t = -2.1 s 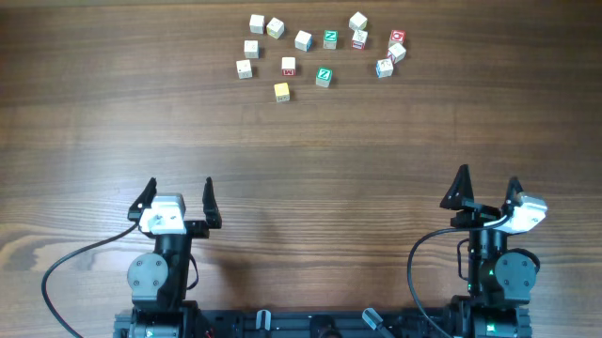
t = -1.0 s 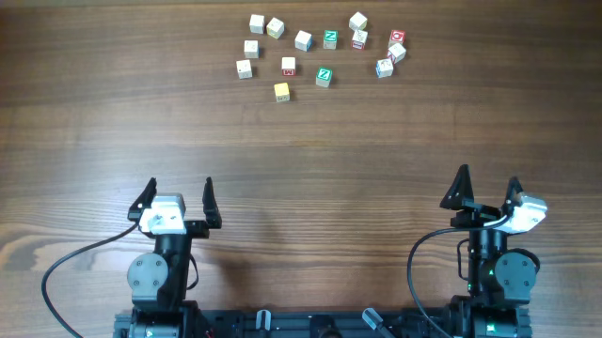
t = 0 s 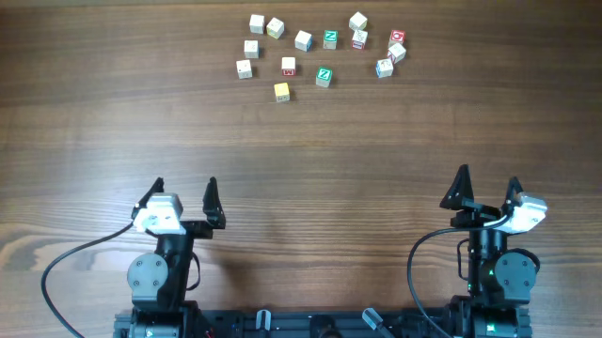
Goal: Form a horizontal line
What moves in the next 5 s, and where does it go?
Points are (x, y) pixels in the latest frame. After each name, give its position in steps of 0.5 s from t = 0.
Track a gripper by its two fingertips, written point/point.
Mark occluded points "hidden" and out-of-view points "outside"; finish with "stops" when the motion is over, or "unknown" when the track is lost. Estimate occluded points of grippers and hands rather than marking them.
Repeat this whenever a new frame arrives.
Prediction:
robot's left gripper: (163, 179)/(212, 179) (166, 178)/(212, 177) (154, 165)/(210, 175) (142, 40)/(205, 44) (228, 5)/(275, 10) (275, 50)/(313, 58) (281, 58)/(316, 65) (289, 61)/(307, 65) (292, 57)/(301, 59) (249, 57)/(261, 59) (216, 109)/(230, 108)

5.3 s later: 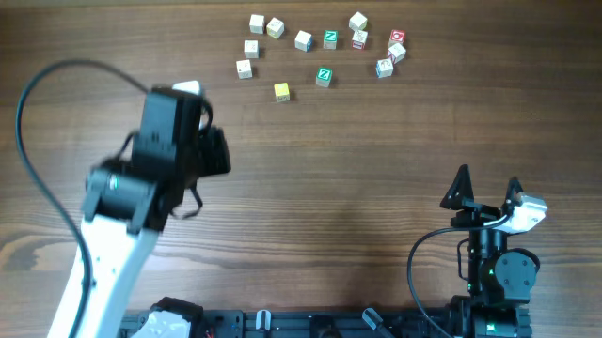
robot's left gripper: (205, 140)/(219, 138) (217, 172)/(228, 170) (214, 179)/(228, 178) (209, 177)/(227, 176) (202, 165)/(235, 163) (181, 76)/(236, 72) outside (219, 24)/(258, 24) (240, 44)/(267, 45) (248, 40)/(259, 41) (212, 4)/(225, 4)

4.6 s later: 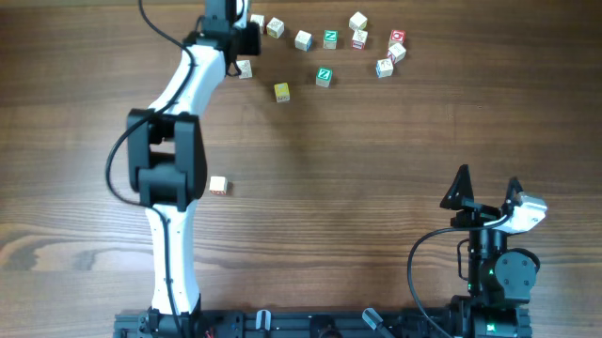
robot's left gripper: (245, 30)/(256, 30) (201, 23)/(213, 23) (211, 116)/(224, 115) (238, 169)/(248, 168) (236, 180)/(246, 179) (237, 176)/(248, 175) (237, 181)/(250, 180) (236, 180)/(251, 179) (235, 173)/(255, 171) (230, 160)/(251, 158) (211, 142)/(236, 138)

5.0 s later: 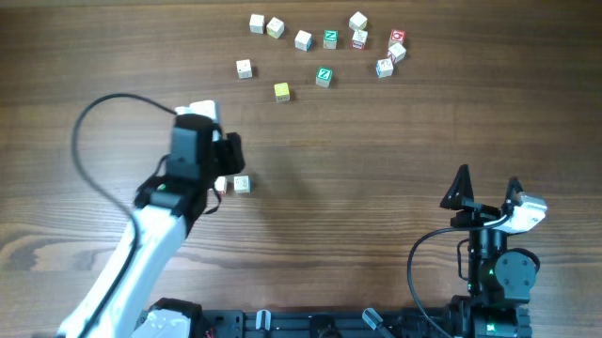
robot's left gripper: (211, 142)/(236, 138) (162, 171)/(206, 153) (159, 196)/(196, 166) stops
robot's right gripper: (464, 166)/(511, 178) (464, 165)/(506, 178) (464, 164)/(482, 179) (446, 167)/(458, 176) (436, 159)/(461, 161) (430, 72)/(463, 89) (381, 16)/(420, 26) (344, 24)/(377, 30) (346, 29)/(377, 36) (337, 30)/(368, 37) (340, 32)/(368, 42)

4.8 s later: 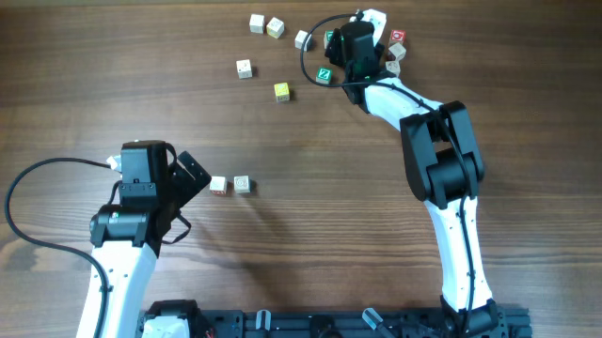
robot's right gripper: (339, 34)/(367, 43) (336, 29)/(365, 39) (348, 32)/(371, 47) (352, 39)/(369, 47) (358, 39)/(371, 42) (353, 26)/(376, 30) (350, 41)/(373, 45) (341, 39)/(377, 34) (344, 39)/(378, 30) (344, 44)/(368, 35) (352, 48)/(361, 45)

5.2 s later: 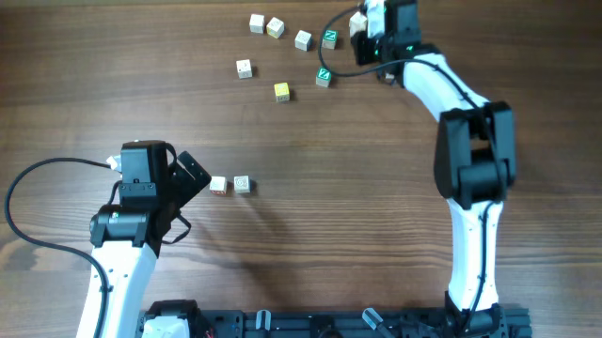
white block with red side: (357, 32) (355, 45) (324, 97) hidden hidden hidden hidden hidden (268, 177) (265, 180) (264, 181)
robot's right gripper: (355, 34)/(365, 31) (353, 51)/(364, 50) (323, 109)/(335, 109) (272, 169)/(283, 167) (273, 167)/(284, 166) (262, 183)/(280, 181) (255, 180)/(287, 177) (282, 156)/(283, 157) (274, 160)/(274, 160) (262, 169)/(262, 169) (283, 152)/(283, 152)

